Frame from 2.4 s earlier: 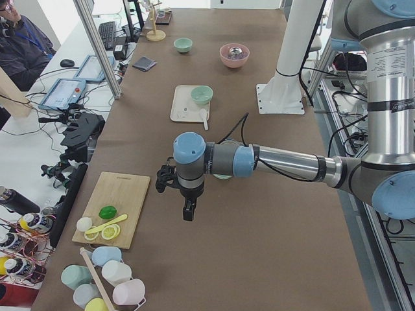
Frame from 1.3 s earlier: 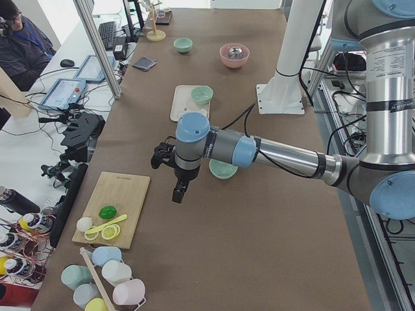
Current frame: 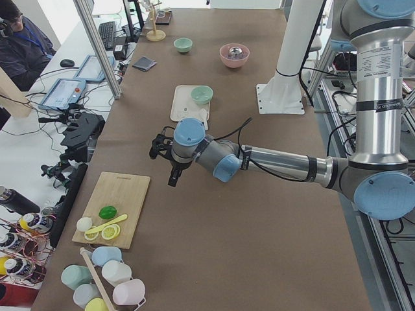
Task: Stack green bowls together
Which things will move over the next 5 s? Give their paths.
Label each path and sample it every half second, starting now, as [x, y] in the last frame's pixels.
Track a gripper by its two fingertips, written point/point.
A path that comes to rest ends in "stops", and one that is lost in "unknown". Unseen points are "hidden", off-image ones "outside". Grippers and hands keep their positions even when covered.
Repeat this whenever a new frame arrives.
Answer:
light green bowl: hidden hidden hidden [223, 168] [223, 168] [223, 168] [218, 157] [209, 141] [201, 124] [201, 112] [201, 101]
robot's left gripper: [173, 182]/[181, 162] [200, 188]/[204, 169] [212, 189]/[215, 172] [216, 185]/[219, 173] [217, 185]/[221, 174] [218, 183]/[221, 175] [220, 175]/[220, 175] [216, 160]/[216, 160] [200, 136]/[200, 135] [194, 106]/[194, 106] [200, 97]/[200, 96]
robot's right gripper: [208, 7]/[206, 2] [205, 16]/[206, 11] stops

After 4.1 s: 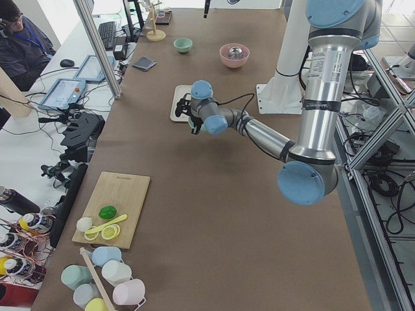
light green bowl: [200, 122] [201, 111] [201, 99] [202, 88] [202, 88] [202, 90] stops
robot's left gripper: [198, 132]/[198, 132] [195, 104]/[195, 103] [200, 96]/[200, 96] [201, 95]/[201, 95] [202, 97]/[202, 96] [202, 97]/[202, 97] [201, 98]/[201, 98] stops

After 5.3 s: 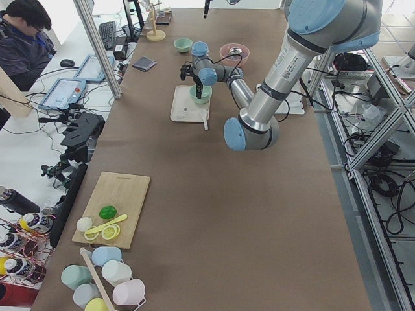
robot's left gripper: [200, 99]/[201, 91] [195, 96]/[197, 84] [180, 112]/[186, 100] [164, 154]/[175, 140] [169, 182]/[180, 166] [177, 206]/[185, 187] [177, 212]/[184, 192] [180, 215]/[187, 194] [185, 212]/[191, 191] stops
robot's right gripper: [205, 20]/[206, 13] [205, 20]/[206, 13] [205, 20]/[206, 14] [205, 20]/[206, 14] [206, 20]/[207, 14] [206, 21]/[207, 14] [206, 21]/[207, 15] [200, 27]/[201, 21] [189, 36]/[189, 30] [187, 41]/[188, 35] [186, 43]/[187, 39]

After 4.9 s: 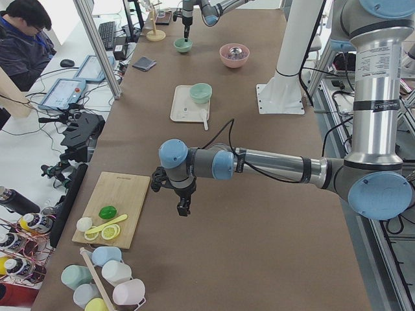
light green bowl: [183, 45] [183, 44] [182, 44] [181, 47] [181, 56] [189, 67] [195, 76] [197, 80] [198, 83] [199, 85] [199, 86]
robot's left gripper: [188, 212]/[193, 191] [188, 213]/[194, 192] [188, 213]/[194, 192] [189, 214]/[194, 193] [190, 217]/[195, 195] [192, 220]/[196, 199] [195, 225]/[199, 203] stops
robot's right gripper: [186, 43]/[187, 38] [188, 42]/[188, 40] [186, 40]/[186, 40] [181, 42]/[181, 42] [181, 54]/[181, 54] [190, 65]/[190, 65] [197, 72]/[197, 72] [199, 76]/[199, 75] [199, 78]/[199, 78] [200, 80]/[200, 80] [201, 81]/[201, 81]

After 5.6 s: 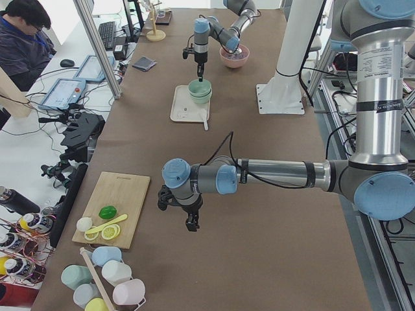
robot's right gripper: [200, 83]/[200, 83] [201, 84]/[201, 84] [201, 84]/[201, 84] [201, 84]/[201, 84] [200, 86]/[201, 81] [197, 82]/[199, 75] [192, 67]/[195, 61] [189, 51]/[192, 46] [190, 37]/[192, 31] [190, 32]/[192, 26] [190, 30]/[192, 23]

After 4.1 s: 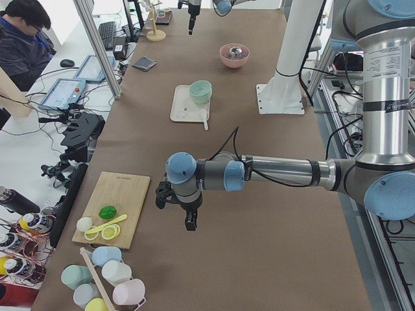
robot's left gripper: [194, 226]/[197, 203] [193, 223]/[196, 200] [192, 221]/[196, 199] [192, 220]/[195, 198] [190, 218]/[193, 195] [193, 220]/[197, 197] stops

